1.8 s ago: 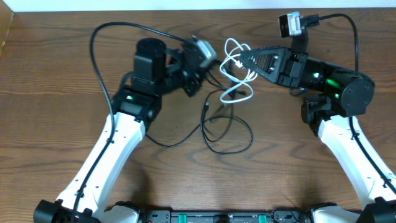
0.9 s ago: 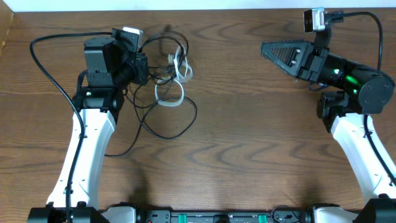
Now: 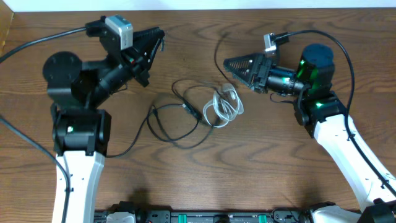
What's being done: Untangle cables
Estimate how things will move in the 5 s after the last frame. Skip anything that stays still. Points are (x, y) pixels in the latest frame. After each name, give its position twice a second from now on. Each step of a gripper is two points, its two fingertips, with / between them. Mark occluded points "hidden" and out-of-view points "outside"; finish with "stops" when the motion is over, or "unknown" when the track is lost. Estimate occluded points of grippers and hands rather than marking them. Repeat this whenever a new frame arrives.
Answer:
white cable: (224, 107) (230, 112) (230, 112) (230, 112) (230, 112) (228, 113) (222, 110) (222, 104) (222, 101) (213, 100) (206, 102)
long black cable: (165, 121) (169, 120) (169, 120) (169, 120) (169, 120) (168, 120) (162, 116) (164, 115) (165, 115) (164, 112) (159, 105)
black cable with silver plug: (198, 102) (209, 105) (209, 105) (209, 105) (209, 105) (207, 104) (200, 97) (198, 89) (195, 84) (192, 80) (186, 77)
robot's left gripper: (161, 31)/(162, 32) (162, 39)/(166, 42) (168, 59)/(177, 61) (169, 61)/(178, 63) (169, 61)/(178, 63) (169, 61)/(178, 63) (170, 59)/(178, 61) (189, 57)/(192, 76) (179, 41)/(192, 63) (183, 41)/(192, 68) (185, 43)/(192, 69)
robot's right gripper: (226, 63)/(232, 73) (226, 67)/(236, 81) (227, 89)/(246, 99) (223, 94)/(246, 97) (217, 90)/(241, 88) (220, 95)/(223, 94) (211, 85)/(211, 85) (212, 61)/(212, 61) (215, 64)/(215, 64) (214, 58)/(214, 58) (202, 60)/(202, 60)

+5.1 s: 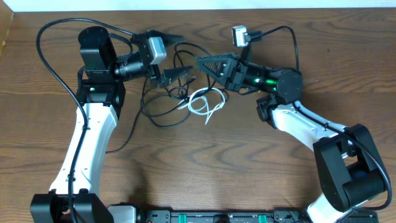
white cable: (204, 103) (197, 106) (192, 103) (186, 101) (177, 81) (164, 61) (145, 48) (165, 54) (179, 60) (185, 66) (193, 62)
long black cable: (158, 104) (155, 105) (154, 104) (152, 102) (147, 105) (142, 106) (140, 104) (145, 104) (150, 104) (158, 106) (159, 107)
black cable with silver plug: (185, 77) (179, 78) (173, 76) (168, 74) (157, 68) (146, 63) (141, 63) (158, 64) (172, 66) (182, 67) (180, 66)
robot's left gripper: (182, 38)/(191, 65) (176, 30)/(188, 56) (189, 40)/(190, 41) (178, 29)/(179, 30) (129, 13)/(130, 14) (117, 15)/(118, 16) (113, 21)/(114, 21) (141, 25)/(142, 25) (155, 30)/(156, 31) (173, 30)/(174, 31) (165, 28)/(166, 29)
robot's right gripper: (198, 62)/(198, 62) (188, 69)/(188, 69) (185, 69)/(185, 69) (185, 75)/(180, 69) (188, 71)/(186, 64) (198, 58)/(201, 60) (194, 68)/(203, 70) (192, 66)/(204, 68) (194, 64)/(208, 68) (188, 70)/(201, 72) (203, 69)/(203, 69)

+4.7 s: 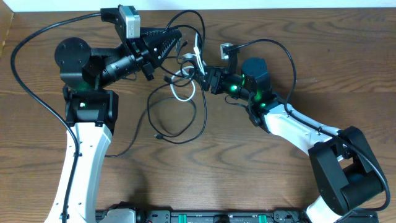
white cable: (191, 70) (194, 56) (205, 59) (210, 69) (252, 74) (262, 82) (245, 92) (191, 68) (175, 63) (184, 70) (193, 77)
long black cable: (163, 108) (157, 107) (150, 105) (150, 105) (150, 105) (148, 104) (148, 104) (150, 104) (154, 103) (160, 102) (166, 101)
black cable with silver plug: (189, 68) (173, 64) (155, 61) (157, 63) (157, 62) (151, 58) (148, 56) (155, 56) (165, 57) (178, 57) (190, 57)
robot's left gripper: (179, 32)/(179, 33) (152, 25)/(153, 26) (126, 22)/(127, 23) (126, 22)/(127, 23) (126, 22)/(127, 23) (119, 17)/(120, 17) (111, 16)/(112, 17) (120, 17)/(121, 17) (153, 15)/(154, 15) (168, 9)/(169, 10) (170, 9)/(171, 10)
robot's right gripper: (192, 71)/(198, 71) (212, 65)/(212, 65) (245, 63)/(245, 63) (276, 73)/(276, 73) (324, 78)/(324, 78) (368, 99)/(368, 99) (373, 98)/(376, 114) (348, 89)/(350, 106) (271, 86)/(282, 89) (223, 89)/(232, 80) (199, 90)/(209, 70)

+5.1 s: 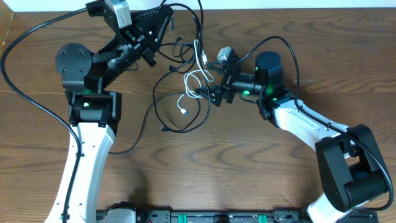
white cable: (195, 79) (196, 90) (234, 80) (281, 69) (345, 72) (392, 95) (379, 105) stops
long black cable: (167, 101) (167, 101) (152, 100) (152, 98) (152, 97) (152, 97) (152, 97) (160, 99) (167, 111) (173, 120) (173, 117)
black cable with silver plug: (192, 57) (192, 58) (161, 51) (162, 51) (162, 52) (163, 53) (163, 54) (181, 63) (192, 84) (200, 98) (201, 85)
robot's left gripper: (170, 9)/(171, 10) (170, 10)/(171, 11) (131, 4)/(132, 5) (131, 5)/(132, 6) (132, 8)/(133, 8) (134, 9)/(135, 10) (135, 10)/(136, 11) (164, 21)/(165, 22) (194, 59)/(194, 60) (195, 70)/(195, 71) (190, 45)/(191, 46)
robot's right gripper: (196, 89)/(206, 67) (205, 72)/(205, 72) (263, 61)/(263, 61) (306, 63)/(306, 63) (380, 67)/(380, 67) outside outside (328, 73)/(347, 80) (253, 86)/(269, 81) (229, 98)/(243, 85) (223, 92)/(233, 85)

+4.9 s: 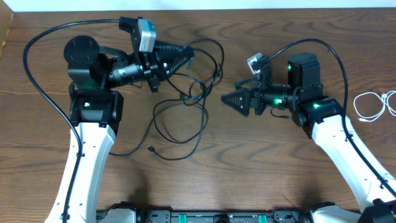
black cable with silver plug: (199, 87) (210, 77) (213, 78) (210, 76) (210, 76) (210, 71) (194, 73) (186, 74) (191, 73) stops
robot's left gripper: (192, 51)/(192, 52) (204, 39)/(205, 40) (208, 40)/(209, 41) (173, 39)/(174, 39) (155, 51)/(156, 51) (148, 59)/(149, 58) (115, 62)/(116, 62) (158, 34)/(159, 34) (171, 43)/(172, 43) (134, 61)/(160, 60) (149, 68)/(172, 69)
robot's right gripper: (223, 97)/(234, 87) (213, 86)/(223, 80) (218, 75)/(218, 75) (218, 75)/(218, 75) (218, 70)/(218, 70) (246, 57)/(246, 57) (284, 48)/(284, 48) (280, 55)/(281, 55) (253, 69)/(264, 64) (241, 74)/(254, 69) (241, 74)/(254, 69)

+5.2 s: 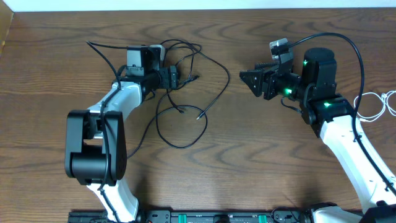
long black cable: (168, 120) (170, 120) (170, 120) (171, 120) (171, 120) (167, 122) (168, 122) (168, 122) (168, 122) (174, 123) (180, 123)
black cable with silver plug: (191, 73) (194, 72) (196, 72) (198, 72) (196, 71) (183, 77) (183, 87) (183, 87) (183, 86) (188, 87) (193, 88)
robot's left gripper: (158, 73)/(180, 74) (166, 70)/(187, 72) (163, 64)/(185, 67) (173, 71)/(175, 71) (171, 56)/(172, 56) (146, 30)/(147, 31) (137, 46)/(162, 51) (148, 75)/(171, 78) (146, 83)/(168, 86) (164, 89)/(165, 90) (193, 67)/(194, 67)

